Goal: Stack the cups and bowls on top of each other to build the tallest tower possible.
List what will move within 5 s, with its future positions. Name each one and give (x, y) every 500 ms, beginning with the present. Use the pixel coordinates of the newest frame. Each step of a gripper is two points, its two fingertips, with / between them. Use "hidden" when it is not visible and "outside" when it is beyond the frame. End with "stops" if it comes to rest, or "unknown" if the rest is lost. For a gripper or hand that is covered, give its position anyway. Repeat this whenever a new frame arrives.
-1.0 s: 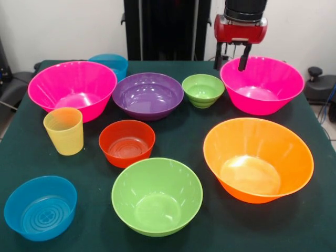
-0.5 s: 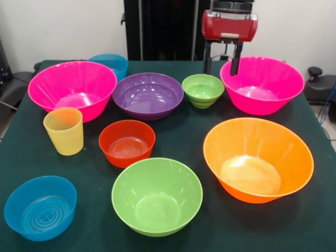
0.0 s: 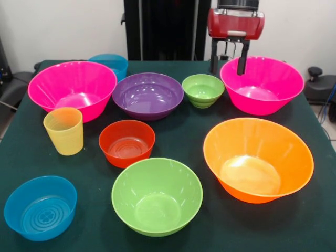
gripper: (238, 75)/(218, 74) (243, 82)/(224, 81) (242, 79)/(223, 79) (248, 64)/(230, 63) (248, 53)/(230, 52) (245, 45)/(228, 45) (248, 51)/(232, 50) (244, 59)/(228, 58) (236, 63)/(220, 62) (225, 70)/(208, 68) (227, 78)/(210, 76)

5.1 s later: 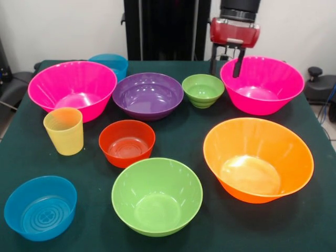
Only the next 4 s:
gripper: (241, 77)/(224, 74) (265, 70)/(247, 68) (242, 85)/(223, 82) (230, 98)/(212, 95) (234, 92)/(216, 90) (245, 77)/(227, 74) (248, 71)/(230, 69) (253, 71)/(236, 69) (247, 72)/(230, 69)

